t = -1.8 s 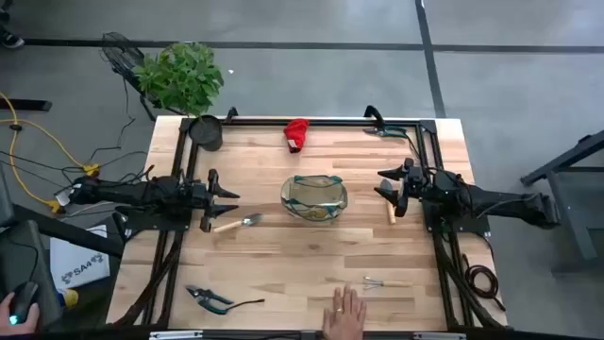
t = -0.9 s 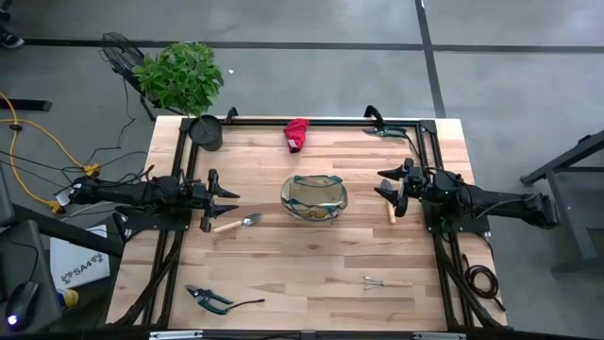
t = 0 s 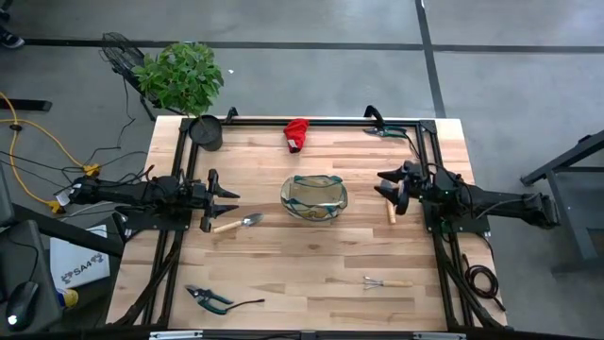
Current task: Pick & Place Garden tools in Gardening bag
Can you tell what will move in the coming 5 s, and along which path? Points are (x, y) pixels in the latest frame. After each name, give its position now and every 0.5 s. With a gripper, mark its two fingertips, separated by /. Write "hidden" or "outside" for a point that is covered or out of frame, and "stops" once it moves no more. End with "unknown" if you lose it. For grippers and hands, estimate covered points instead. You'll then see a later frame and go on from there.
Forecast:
robot's right gripper: (374, 187)/(377, 175) (375, 183)/(375, 181) (374, 178)/(380, 177) (380, 190)/(392, 193) (379, 204)/(393, 206) (381, 199)/(398, 199) (385, 209)/(402, 207) (383, 208)/(400, 206) (386, 209)/(403, 207) (386, 213)/(402, 212) (387, 217)/(402, 216)

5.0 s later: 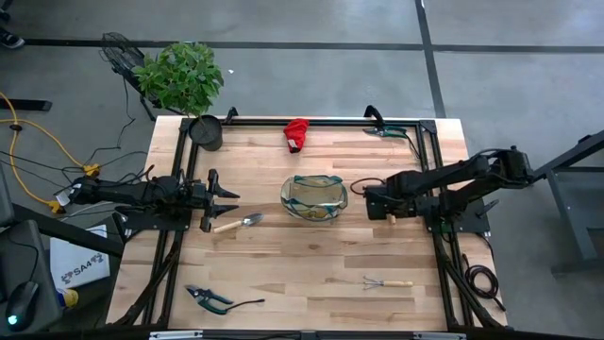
wooden-handled garden trowel: (389, 201) (389, 201) (389, 201) (389, 202) (388, 201) (384, 199) (379, 195) (363, 188) (332, 178) (309, 181) (300, 197)
robot's right gripper: (387, 217)/(402, 216) (389, 217)/(399, 216) (390, 217)/(397, 216) (392, 219)/(396, 219) (408, 220)/(412, 218) (406, 226)/(409, 224) (390, 216)/(393, 214) (378, 206)/(381, 203) (331, 185)/(333, 181) (317, 185)/(317, 181) (316, 182)/(315, 180)

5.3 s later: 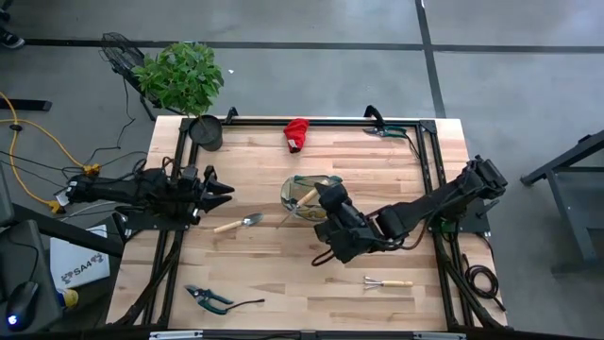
wooden-handled garden trowel: (302, 203) (304, 205) (304, 202) (304, 204) (302, 205) (300, 208) (299, 206) (298, 204) (297, 201) (296, 198) (292, 215)
robot's left gripper: (235, 190)/(233, 198) (256, 190)/(254, 198) (289, 192)/(289, 201) (298, 185)/(299, 201) (304, 186)/(306, 204) (308, 189)/(310, 206) (310, 193)/(311, 205) (310, 195)/(310, 199) (310, 196)/(310, 200) (310, 197)/(310, 202) (308, 213)/(307, 218)
robot's right gripper: (318, 187)/(317, 185) (321, 184)/(318, 183) (320, 180)/(317, 179) (317, 184)/(314, 183) (313, 186)/(310, 184) (310, 186)/(308, 185) (309, 188)/(307, 187) (309, 188)/(307, 187) (310, 190)/(307, 187) (318, 182)/(322, 169) (322, 190)/(337, 176)

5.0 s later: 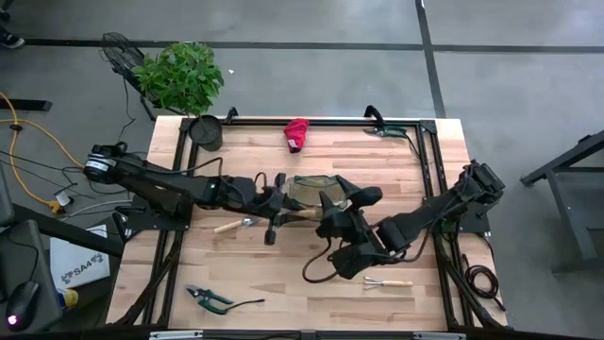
wooden-handled garden trowel: (292, 215) (270, 213) (258, 221) (255, 234) (278, 232) (286, 216) (287, 213) (288, 209) (292, 207) (298, 205) (304, 203)
robot's left gripper: (308, 213)/(307, 218) (289, 213)/(288, 218) (267, 226)/(265, 231) (278, 238)/(276, 243) (301, 238)/(299, 243) (308, 224)/(306, 229) (308, 220)/(306, 224) (308, 219)/(306, 223) (309, 217)/(308, 221) (320, 217)/(318, 221) (324, 209)/(323, 213)
robot's right gripper: (322, 190)/(337, 176) (311, 204)/(327, 186) (323, 201)/(339, 185) stops

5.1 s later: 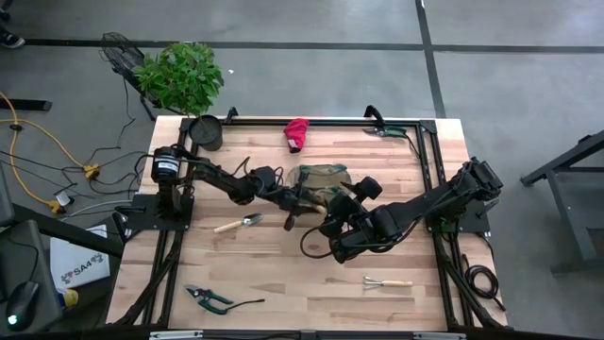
wooden-handled garden trowel: (306, 203) (310, 198) (313, 191) (313, 186) (313, 183) (313, 180) (311, 178) (311, 177) hidden hidden hidden
khaki and green gardening bag: (318, 187) (318, 181) (319, 176) (320, 173) stops
robot's left gripper: (324, 208)/(323, 212) (327, 196)/(325, 206) (327, 185)/(327, 195) (326, 179)/(327, 190) (325, 172)/(327, 185) (320, 159)/(325, 177) (318, 157)/(323, 176) (317, 153)/(323, 172) (310, 147)/(318, 165) (298, 155)/(302, 174) (272, 171)/(272, 189)

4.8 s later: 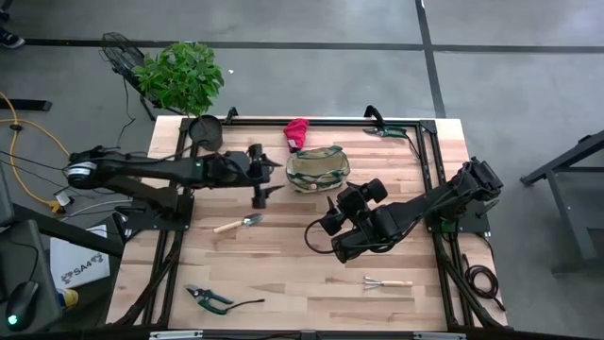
robot's left gripper: (281, 167)/(282, 186) (263, 177)/(263, 195) (262, 183)/(262, 200) stops
robot's right gripper: (329, 195)/(346, 182) (338, 188)/(357, 179) (361, 163)/(380, 155) (383, 138)/(399, 128) (400, 128)/(412, 113) (397, 129)/(405, 114) (394, 141)/(403, 127) (391, 137)/(402, 125) (391, 141)/(403, 131) (393, 144)/(403, 134) (393, 145)/(400, 141)

